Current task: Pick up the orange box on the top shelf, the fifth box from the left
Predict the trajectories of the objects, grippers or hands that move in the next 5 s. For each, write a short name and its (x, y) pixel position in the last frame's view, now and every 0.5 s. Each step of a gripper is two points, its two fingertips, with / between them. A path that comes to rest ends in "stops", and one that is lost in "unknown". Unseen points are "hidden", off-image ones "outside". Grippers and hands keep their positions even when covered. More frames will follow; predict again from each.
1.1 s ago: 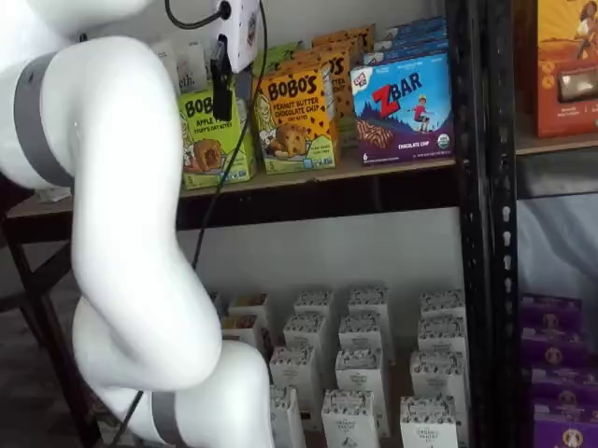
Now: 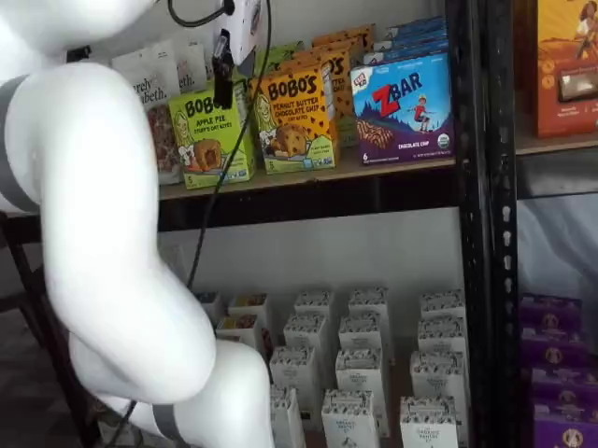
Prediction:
gripper: (226, 102)/(246, 74) (247, 85)/(266, 51) (265, 78)/(281, 42) (285, 85)/(298, 48) (299, 94)/(311, 57) (302, 93)/(313, 61) (300, 96)/(311, 70) (300, 97)/(311, 75) (300, 97)/(312, 75) (301, 100)/(312, 76) (303, 103)/(314, 78)

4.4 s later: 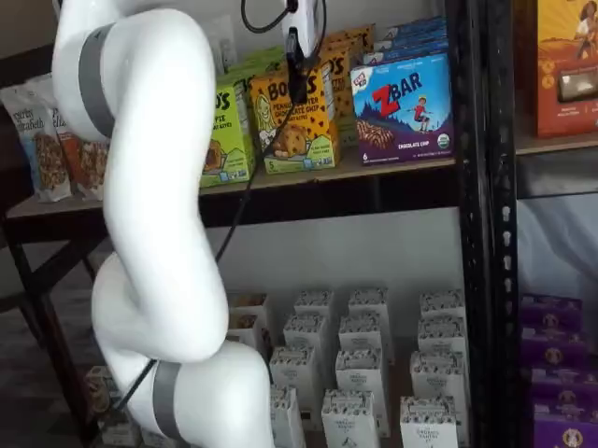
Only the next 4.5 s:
orange Bobo's peanut butter box: (296, 119) (296, 119) (296, 119) (296, 120) (296, 120) (295, 120) (295, 120) (294, 120) (291, 119) (282, 116)
gripper: (301, 100)/(312, 76) (303, 102)/(314, 77) (303, 109)/(313, 83) (305, 110)/(313, 90) (306, 110)/(313, 93) (305, 110)/(312, 93) (305, 109)/(311, 95) (306, 109)/(311, 98) (301, 106)/(306, 94) (292, 100)/(297, 90)

